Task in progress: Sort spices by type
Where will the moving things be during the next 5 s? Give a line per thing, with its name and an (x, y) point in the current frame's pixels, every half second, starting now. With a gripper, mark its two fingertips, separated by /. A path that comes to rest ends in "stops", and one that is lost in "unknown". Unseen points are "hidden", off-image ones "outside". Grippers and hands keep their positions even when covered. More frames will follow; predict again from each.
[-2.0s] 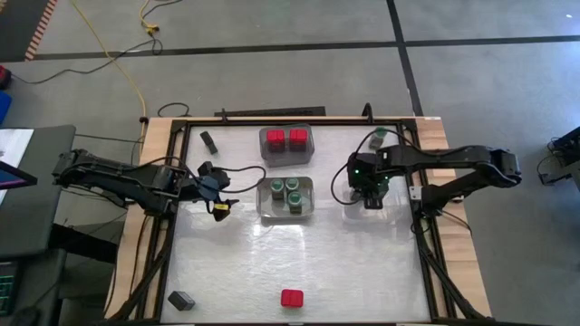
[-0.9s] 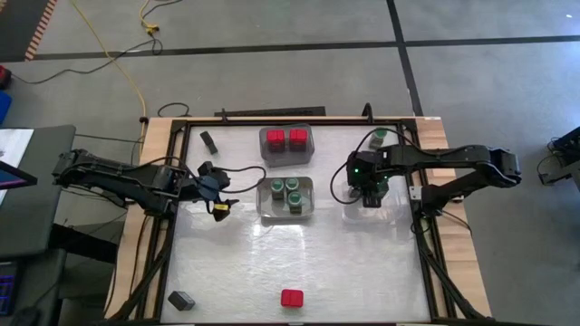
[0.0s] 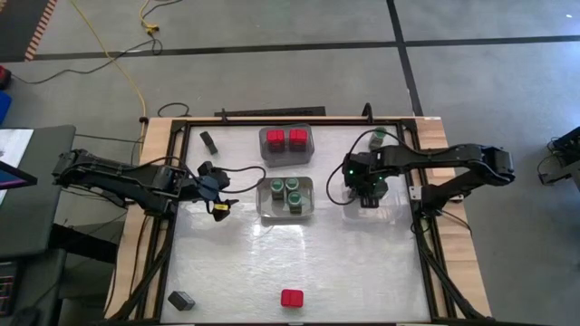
robot's left gripper: (232, 180)/(239, 200) (232, 180)/(239, 200) (232, 180)/(239, 200) (232, 180)/(239, 200) (232, 179)/(239, 199) (231, 174)/(240, 193) (231, 168)/(241, 187) stops
robot's right gripper: (358, 192)/(358, 182) (359, 192)/(358, 182) (360, 193)/(359, 179) (355, 167)/(358, 153) (363, 143)/(370, 130) (368, 136)/(380, 118) (367, 136)/(380, 118) (361, 127)/(374, 109) (370, 129)/(380, 111) (373, 136)/(380, 120) (375, 142)/(381, 125)

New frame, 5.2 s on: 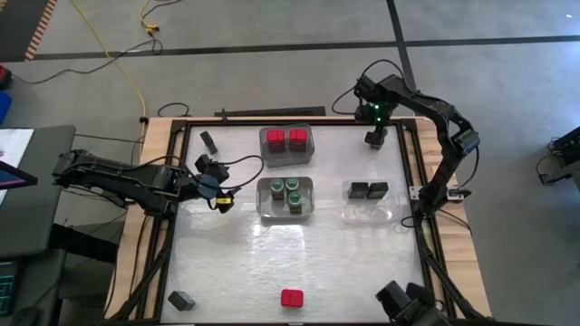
robot's right gripper: (375, 143)/(381, 126) (377, 144)/(382, 128) (377, 143)/(383, 129) (377, 147)/(383, 132) (375, 150)/(381, 135) (374, 151)/(382, 139) (375, 150)/(381, 141) (370, 151)/(377, 141) (345, 210)/(352, 197) (319, 249)/(327, 236) (310, 249)/(318, 237)

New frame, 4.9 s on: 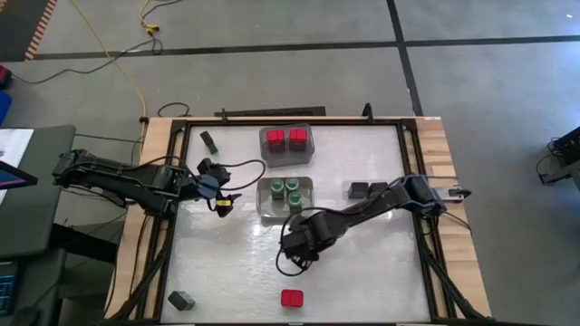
robot's left gripper: (233, 175)/(242, 194) (233, 175)/(242, 194) (233, 175)/(242, 194) (233, 175)/(242, 193) (233, 175)/(242, 193) (233, 175)/(242, 193) (233, 175)/(242, 193) (233, 175)/(242, 193) (233, 175)/(242, 193) (244, 178)/(253, 197) (269, 187)/(278, 207)
robot's right gripper: (310, 249)/(319, 237) (301, 252)/(309, 240) (311, 249)/(321, 236) (311, 249)/(321, 235) (311, 249)/(322, 235) (307, 248)/(322, 229) (310, 237)/(324, 217) (307, 236)/(323, 217) (321, 231)/(340, 211) (342, 234)/(357, 216) (353, 230)/(364, 212)

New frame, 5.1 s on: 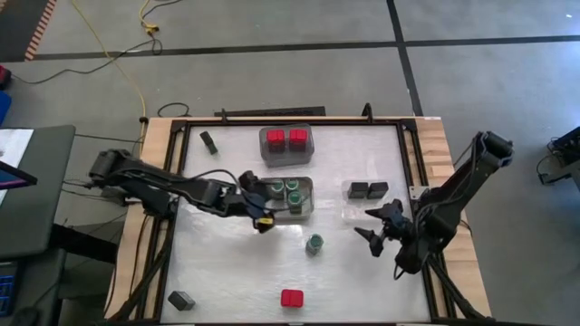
robot's left gripper: (273, 188)/(281, 209) (313, 197)/(316, 223) (336, 218)/(336, 244) (331, 229)/(328, 255) (331, 229)/(328, 254) (330, 230)/(327, 256) (326, 235)/(320, 260) (324, 241)/(316, 264) (327, 241)/(319, 264) (327, 233)/(318, 255) (324, 236)/(313, 256)

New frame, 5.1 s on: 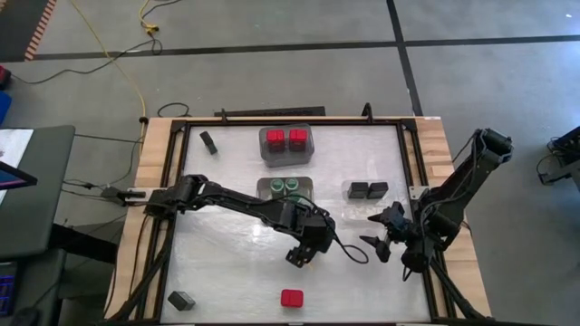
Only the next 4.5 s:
robot's left gripper: (323, 235)/(312, 256) (322, 237)/(312, 257) (321, 240)/(313, 255) (317, 245)/(312, 256) (315, 230)/(312, 243) (275, 203)/(276, 217) (273, 194)/(275, 206) (278, 196)/(279, 208) (281, 194)/(282, 206) (282, 192)/(282, 203)

